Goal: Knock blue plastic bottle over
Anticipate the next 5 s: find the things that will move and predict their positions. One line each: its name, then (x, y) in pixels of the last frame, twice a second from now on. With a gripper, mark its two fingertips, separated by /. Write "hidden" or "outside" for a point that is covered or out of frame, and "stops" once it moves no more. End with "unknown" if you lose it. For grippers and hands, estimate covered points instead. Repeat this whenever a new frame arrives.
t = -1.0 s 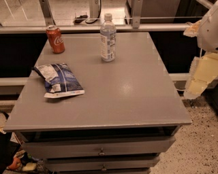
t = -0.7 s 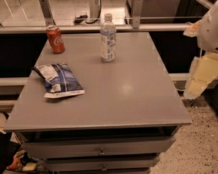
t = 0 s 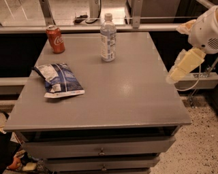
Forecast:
robot gripper: (169, 81)/(177, 29) (147, 62)/(164, 22) (132, 50)/(152, 17) (124, 46)/(148, 19) (122, 46)/(145, 20) (117, 48)/(139, 23) (111, 50)/(134, 26) (106, 51)/(128, 28) (101, 52)/(123, 30) (100, 49)/(117, 32) (100, 46)/(112, 34)

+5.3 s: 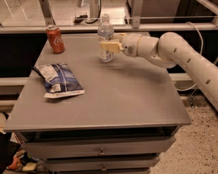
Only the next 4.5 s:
clear plastic bottle with blue label: (106, 40) (105, 40) (109, 36) (116, 31) (125, 28) (130, 32) (132, 38) (130, 46) (124, 52) (119, 55)
robot gripper: (100, 45)/(108, 35) (100, 44)/(108, 35) (103, 41)/(111, 32) (111, 36)/(117, 27) (119, 33)/(124, 24) (123, 37)/(128, 27) (125, 42)/(128, 33) (124, 50)/(127, 40) (119, 55)/(122, 46) (114, 59)/(118, 50)

